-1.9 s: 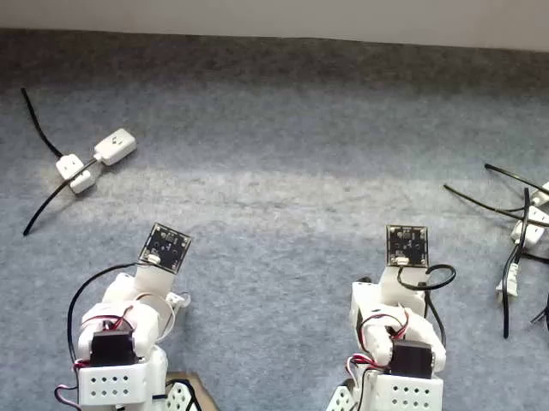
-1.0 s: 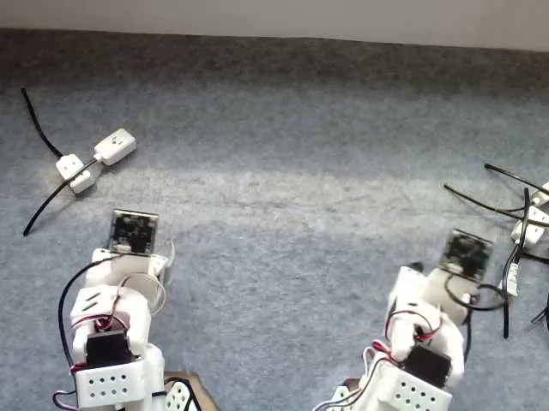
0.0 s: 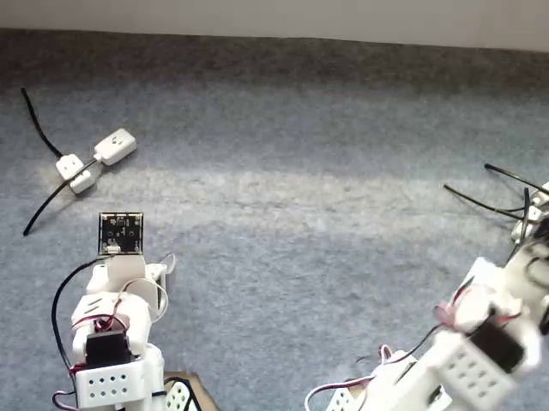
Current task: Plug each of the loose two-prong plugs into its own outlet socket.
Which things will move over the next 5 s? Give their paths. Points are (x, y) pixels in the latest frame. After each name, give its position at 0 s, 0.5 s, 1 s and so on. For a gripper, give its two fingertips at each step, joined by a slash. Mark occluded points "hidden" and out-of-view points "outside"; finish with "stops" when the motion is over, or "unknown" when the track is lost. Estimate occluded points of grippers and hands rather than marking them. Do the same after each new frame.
left gripper: (127, 277)/(144, 278) (127, 277)/(144, 278) (127, 277)/(144, 278) (127, 277)/(144, 278) (127, 277)/(144, 278) (126, 279)/(143, 280) (124, 281)/(141, 281) (120, 282)/(137, 282) (116, 284)/(133, 283) (113, 284)/(130, 283) (110, 285)/(127, 283)
right gripper: (510, 261)/(546, 308) outside outside outside (534, 188)/(547, 205) (511, 156)/(530, 172) (441, 123)/(463, 138) (295, 130)/(319, 139) (241, 171)/(270, 171) (334, 165)/(366, 169) (427, 158)/(462, 168)

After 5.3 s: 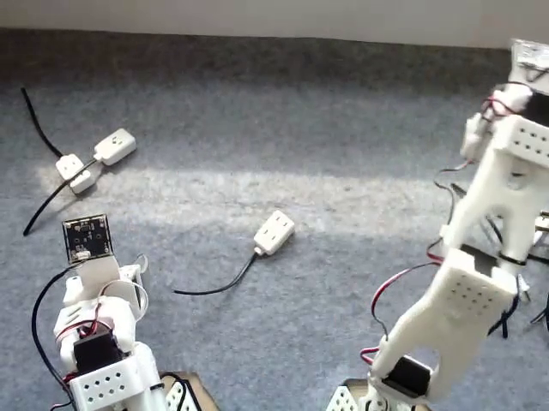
white two-prong plug with black cord: hidden hidden hidden hidden hidden hidden hidden hidden (344, 119) (253, 144) (210, 179)
right gripper: (483, 154)/(519, 167) outside outside outside outside outside outside (497, 160)/(511, 169) (342, 111)/(354, 121) (250, 135)/(263, 145) (204, 173)/(219, 181)

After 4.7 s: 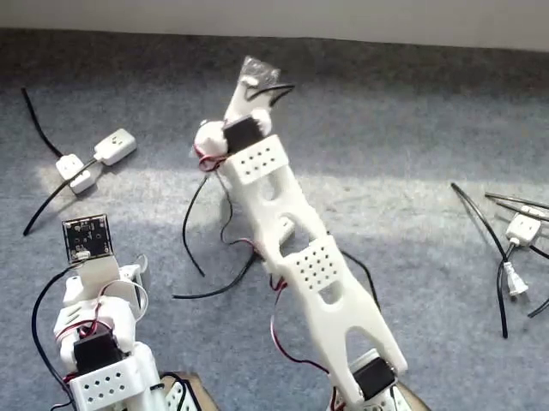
white two-prong plug with black cord: (214, 163) (207, 190) (204, 191) (203, 192) (203, 192) (203, 192) (203, 192) (203, 192) (203, 192) (202, 193) (236, 161)
left gripper: (108, 285)/(125, 283) (108, 285)/(125, 283) (103, 286)/(120, 283) (103, 287)/(121, 286) (120, 257)/(142, 261) (162, 217)/(191, 225) (184, 196)/(213, 203) (187, 192)/(212, 197) (192, 191)/(211, 198) (196, 189)/(209, 198) (229, 155)/(243, 165)
right gripper: (210, 155)/(224, 163) (200, 185)/(215, 193) (384, 133)/(404, 152) outside outside outside outside outside outside outside outside

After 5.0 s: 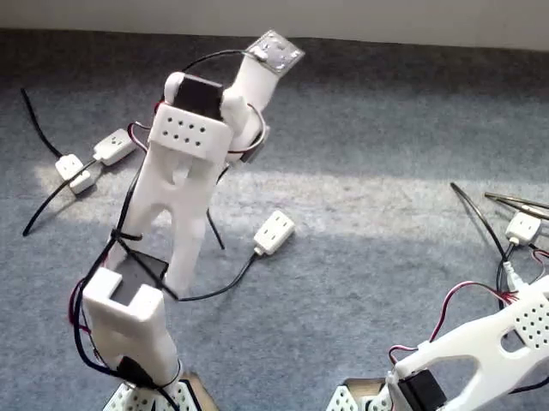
white two-prong plug with black cord: (236, 161) hidden (250, 248) (256, 243) (269, 213) (289, 227) (309, 240) (329, 253) stops
white two-prong plug with black cord: (515, 280) (516, 282) hidden hidden (456, 266) stops
white outlet socket with black cord: (524, 225) (527, 229) (528, 229) (539, 228) stops
left gripper: (229, 155)/(243, 165) (218, 176)/(232, 187) (250, 237)/(264, 252) (254, 234)/(266, 247) (262, 205)/(279, 213) (283, 217)/(297, 227) (304, 230)/(315, 242) (324, 242)/(334, 256) (326, 244)/(336, 257) (328, 246)/(339, 258) (330, 248)/(341, 259)
right gripper: outside outside outside (441, 229)/(484, 250) (446, 180)/(487, 211) (401, 198)/(442, 226) (357, 216)/(397, 241) (312, 235)/(352, 257) (322, 236)/(356, 252) (332, 238)/(360, 247) (341, 240)/(365, 241)

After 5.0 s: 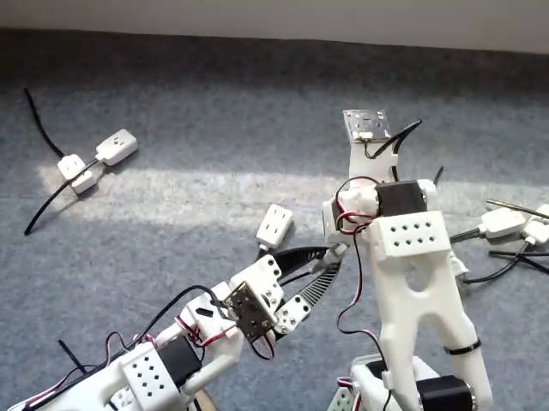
white two-prong plug with black cord: (331, 257) (330, 256) (329, 257) (325, 252) (322, 247) (318, 241) (316, 241) (314, 241) stops
left gripper: (330, 248)/(341, 259) (329, 247)/(340, 259) (326, 247)/(335, 259) (323, 241)/(332, 254) (321, 236)/(329, 249) (318, 231)/(327, 243) (318, 230)/(327, 241) stops
right gripper: (341, 240)/(365, 241) (371, 229)/(386, 233) (327, 243)/(341, 257) (324, 240)/(338, 254) (322, 236)/(335, 251) (319, 233)/(331, 247) (322, 228)/(333, 243) (325, 222)/(335, 238) stops

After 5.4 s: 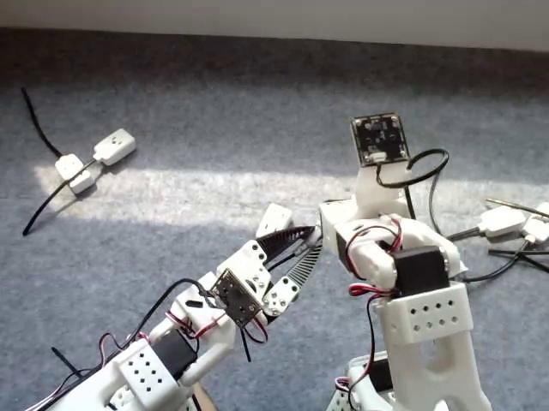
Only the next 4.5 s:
white two-prong plug with black cord: (310, 241) (287, 228) (264, 215) hidden hidden hidden hidden hidden hidden hidden
left gripper: (315, 227)/(323, 239) (292, 215)/(300, 227) (269, 203)/(278, 215) (255, 205)/(262, 218) (249, 214)/(251, 228) (247, 209)/(246, 223) (246, 192)/(246, 206) (248, 194)/(247, 209) (258, 208)/(255, 222) (266, 214)/(260, 228)
right gripper: (325, 221)/(335, 235) (344, 212)/(351, 225) (362, 203)/(368, 215) (370, 199)/(375, 211) (370, 201)/(375, 212) (370, 203)/(375, 213) (373, 201)/(378, 211) (386, 192)/(390, 202) stops

